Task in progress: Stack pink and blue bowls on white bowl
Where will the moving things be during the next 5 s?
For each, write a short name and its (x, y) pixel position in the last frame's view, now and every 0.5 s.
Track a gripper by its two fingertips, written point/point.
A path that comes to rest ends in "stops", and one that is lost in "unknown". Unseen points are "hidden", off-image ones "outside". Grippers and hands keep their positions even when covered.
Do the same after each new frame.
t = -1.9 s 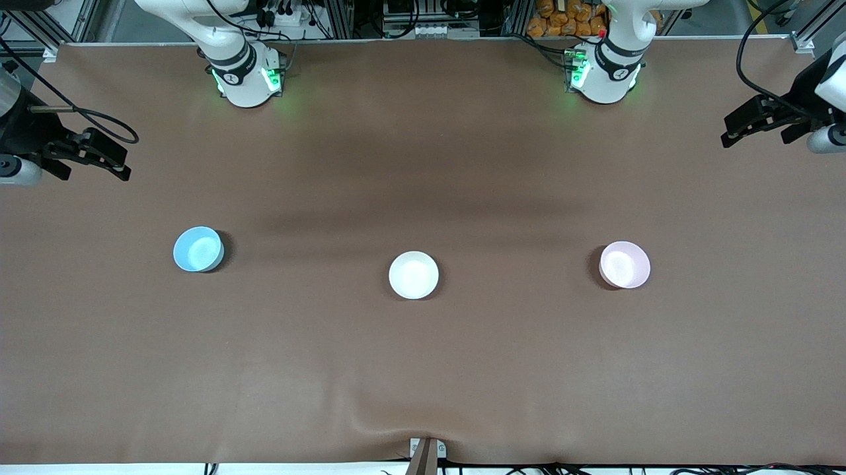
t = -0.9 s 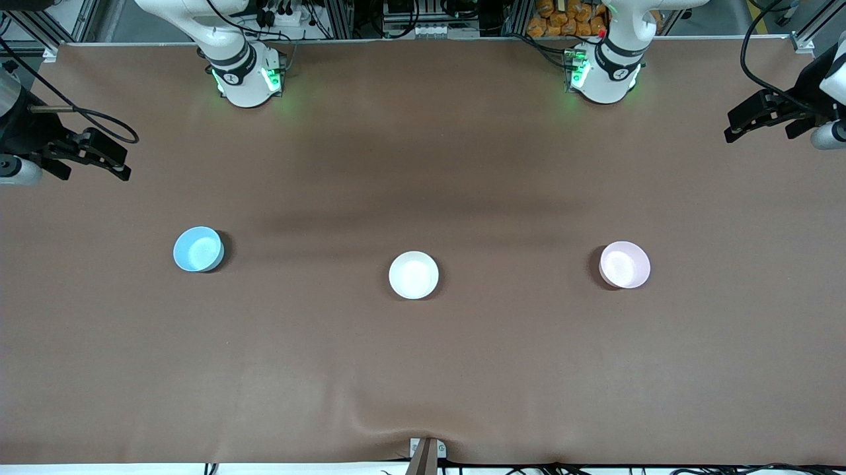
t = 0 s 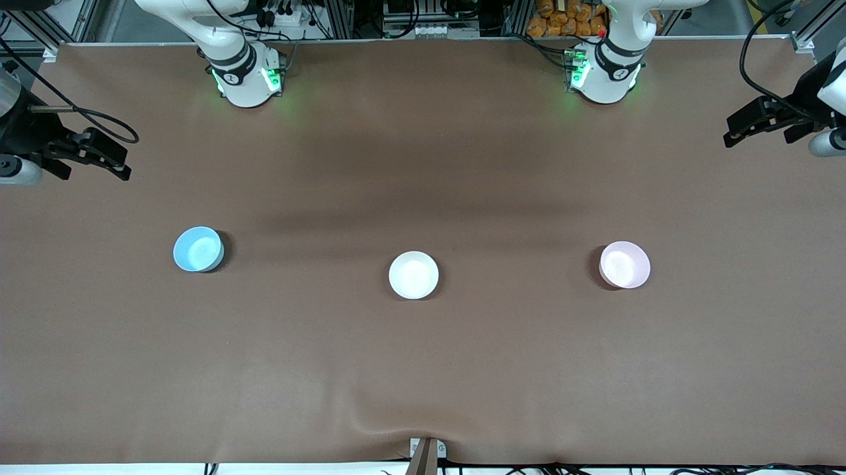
robot's left gripper: (728, 143)/(784, 138) (729, 143)/(785, 138) (729, 143)/(785, 138) (730, 143)/(785, 138) (730, 143)/(785, 138) (726, 147)/(781, 142) (719, 188)/(771, 182) (692, 226)/(740, 221) (663, 252)/(704, 248) (643, 257)/(681, 254) (631, 260)/(667, 258)

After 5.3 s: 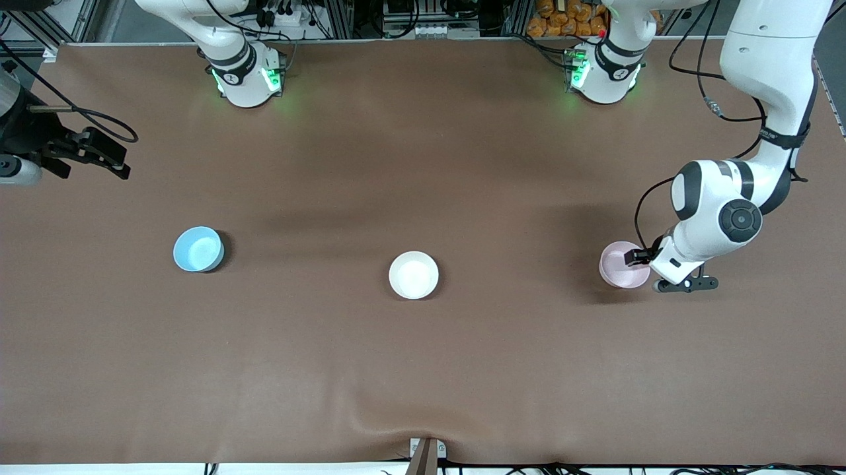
pink bowl: (624, 265) (622, 265) (591, 271) (551, 277) (487, 268) (437, 260) (420, 259) (415, 261) (412, 265) (414, 272) (414, 273)
robot's left gripper: (631, 263)/(660, 261) (640, 264)/(644, 264) (625, 277)/(626, 278) (576, 280)/(577, 280) (507, 268)/(509, 268) (459, 259)/(460, 259) (439, 255)/(440, 254) (433, 257)/(434, 257) (436, 263)/(437, 263) (436, 268)/(437, 268) (423, 271)/(445, 270)

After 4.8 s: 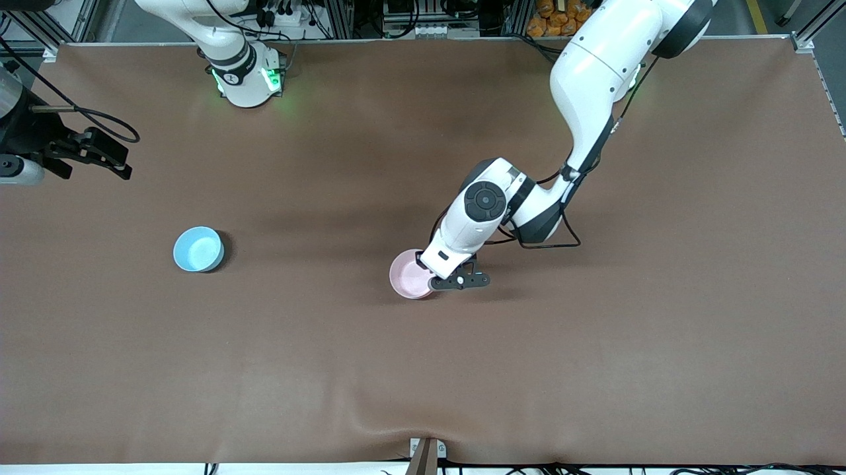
blue bowl: (198, 249) (198, 249) (198, 249) (198, 249) (198, 249) (198, 249) (198, 249) (197, 249) (197, 253) (224, 253) (300, 254)
robot's left gripper: (430, 269)/(440, 268) (435, 273)/(471, 269) (550, 259)/(595, 250) (651, 214)/(704, 205) (703, 198)/(757, 188) (729, 191)/(785, 181) (760, 183)/(819, 176) (766, 174)/(826, 166) stops
robot's right gripper: (72, 174)/(127, 174) (74, 175)/(129, 176) (86, 192)/(138, 193) (101, 219)/(147, 223) (115, 241)/(154, 243) (138, 255)/(170, 253) (161, 256)/(177, 255) (169, 255)/(175, 255) (173, 255)/(174, 255) (199, 252)/(200, 252) (270, 253)/(271, 254)

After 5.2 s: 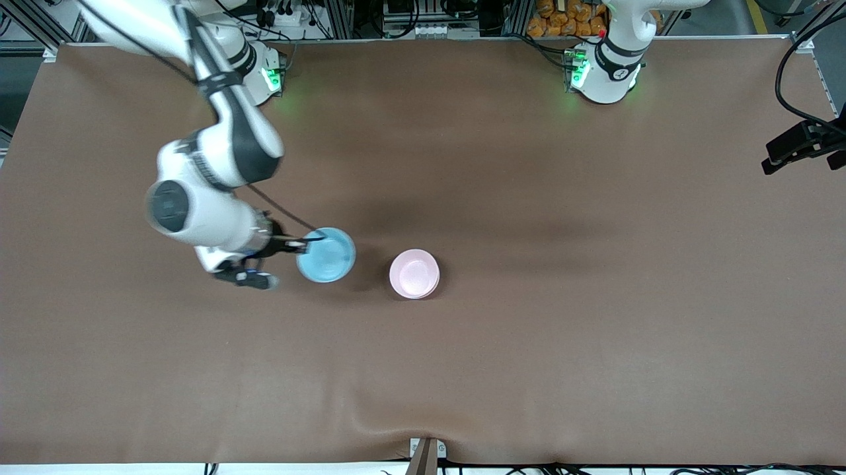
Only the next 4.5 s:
blue bowl: (325, 255) (385, 262) (406, 265) (412, 268) stops
robot's left gripper: (767, 170)/(827, 164) (764, 166)/(823, 161) (755, 165)/(815, 162) (726, 165)/(784, 165) (717, 172)/(774, 173) (717, 174)/(774, 175) (717, 176)/(774, 177) (725, 176)/(782, 175) (727, 173)/(785, 173) (732, 173)/(790, 172)
robot's right gripper: (302, 249)/(303, 249) (365, 255)/(365, 255) (384, 257)/(385, 257) (393, 260)/(394, 260) (393, 264)/(394, 265) (390, 265)/(392, 266) (373, 265)/(398, 275) (330, 261)/(366, 277) (209, 242)/(250, 260) (95, 207)/(140, 222)

